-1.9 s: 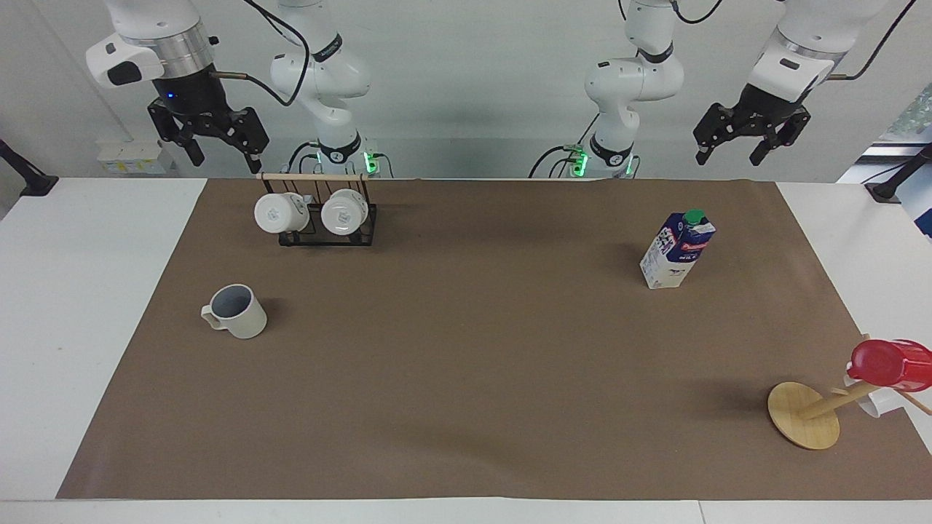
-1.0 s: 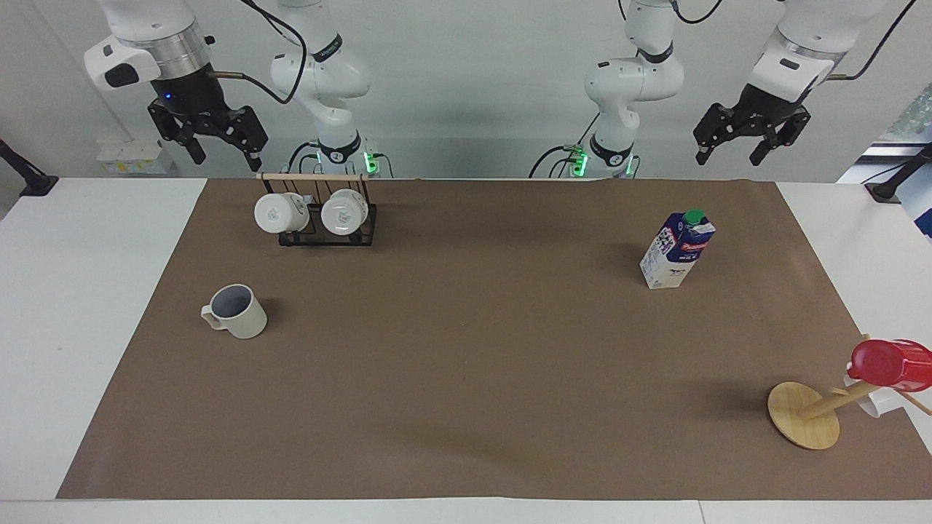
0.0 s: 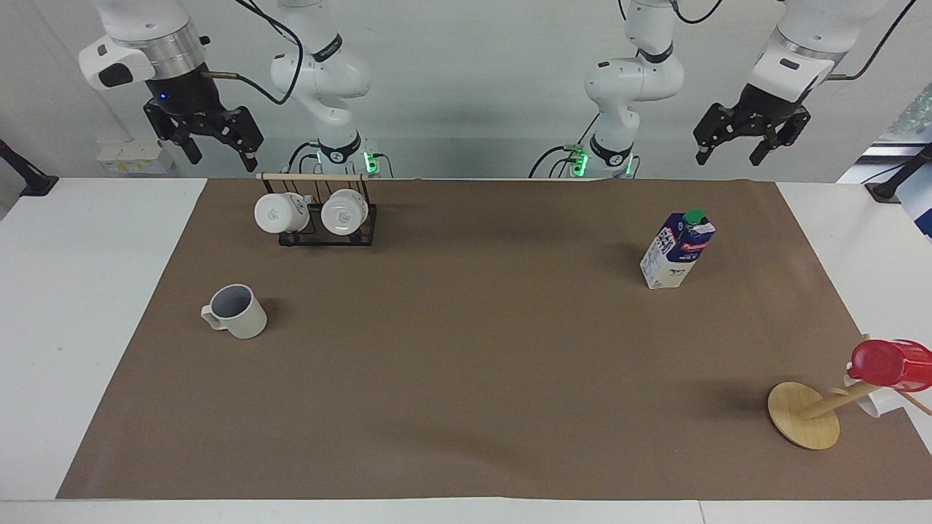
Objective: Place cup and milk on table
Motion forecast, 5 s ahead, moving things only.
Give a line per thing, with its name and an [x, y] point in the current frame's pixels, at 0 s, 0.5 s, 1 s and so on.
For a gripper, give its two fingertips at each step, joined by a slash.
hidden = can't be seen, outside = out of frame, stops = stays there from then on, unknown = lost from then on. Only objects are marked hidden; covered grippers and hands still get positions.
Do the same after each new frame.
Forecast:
white mug with dark interior: [236, 311] [236, 311] [236, 311] [236, 311] [236, 311] [236, 311] [236, 311] [234, 314] [271, 312] [373, 289] [443, 269]
robot's left gripper: [704, 161]/[754, 161] [704, 161]/[754, 161] [704, 161]/[754, 161] [704, 161]/[754, 161] [704, 161]/[754, 161] [702, 161]/[753, 161] [703, 161]/[754, 161] [701, 164]/[750, 164] [697, 176]/[745, 177] [687, 199]/[732, 199] [677, 213]/[720, 214]
robot's right gripper: [198, 160]/[250, 167] [194, 160]/[245, 168] [193, 160]/[245, 168] [199, 196]/[249, 204] [217, 269]/[261, 276] [230, 296]/[271, 302] [236, 306]/[274, 309] [253, 312]/[258, 312] [271, 310]/[273, 310] [398, 282]/[400, 283] [466, 266]/[468, 267]

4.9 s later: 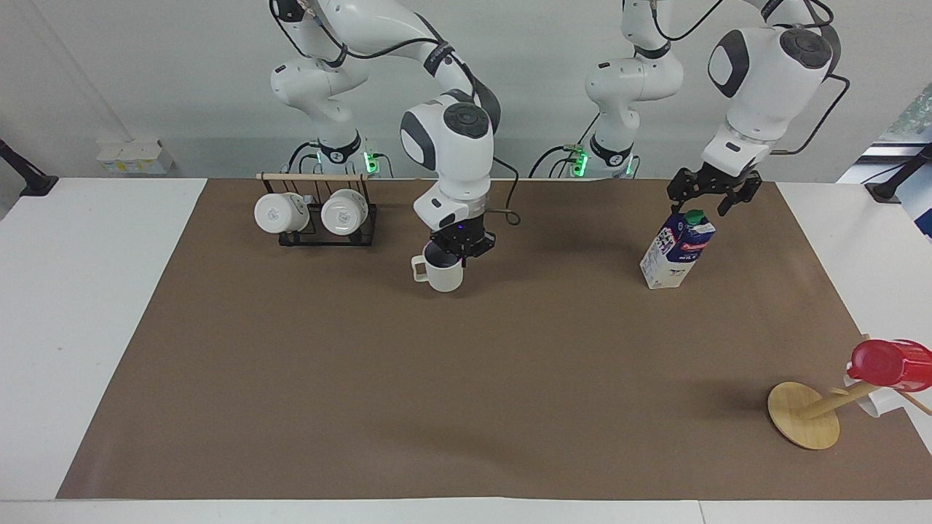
white mug with dark interior: [440, 268] [458, 273] [467, 275] stops
blue and white milk carton: [676, 250] [676, 250] [676, 250] [678, 251] [660, 253] [614, 251] [558, 243] [543, 254] [539, 261] stops
robot's left gripper: [677, 212]/[721, 213] [677, 225]/[719, 226] [675, 230]/[714, 231] [681, 233]/[704, 234] [679, 235]/[701, 235] [609, 232]/[631, 231] [554, 219]/[575, 218] [536, 241]/[557, 240] [533, 244]/[555, 242] [525, 242]/[567, 238] [552, 214]/[598, 209]
robot's right gripper: [460, 265]/[462, 265] [484, 276]/[487, 276] [473, 273]/[501, 278] [390, 231]/[433, 244] [282, 201]/[326, 213] [227, 205]/[274, 216] [217, 200]/[264, 212] stops

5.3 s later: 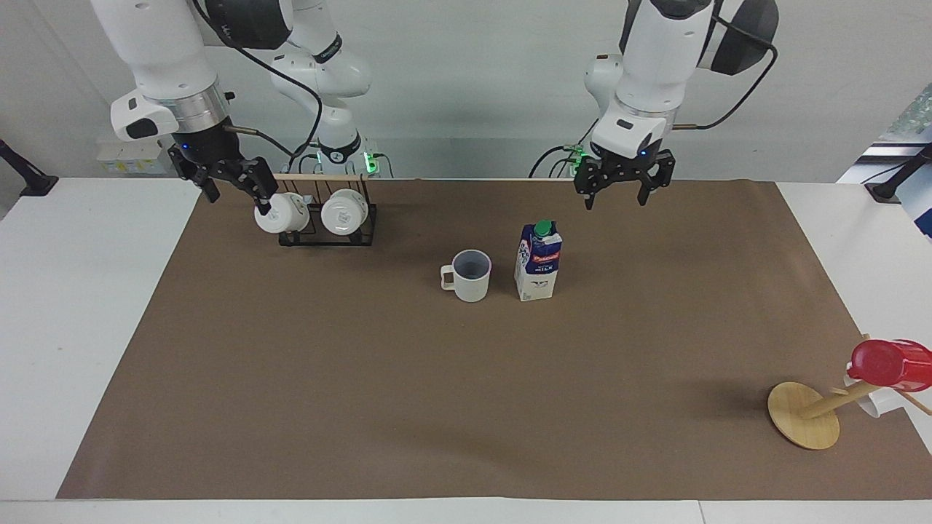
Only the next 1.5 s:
robot's left gripper: [590, 207]/[639, 202] [674, 191]/[724, 186] [685, 189]/[734, 185] unknown

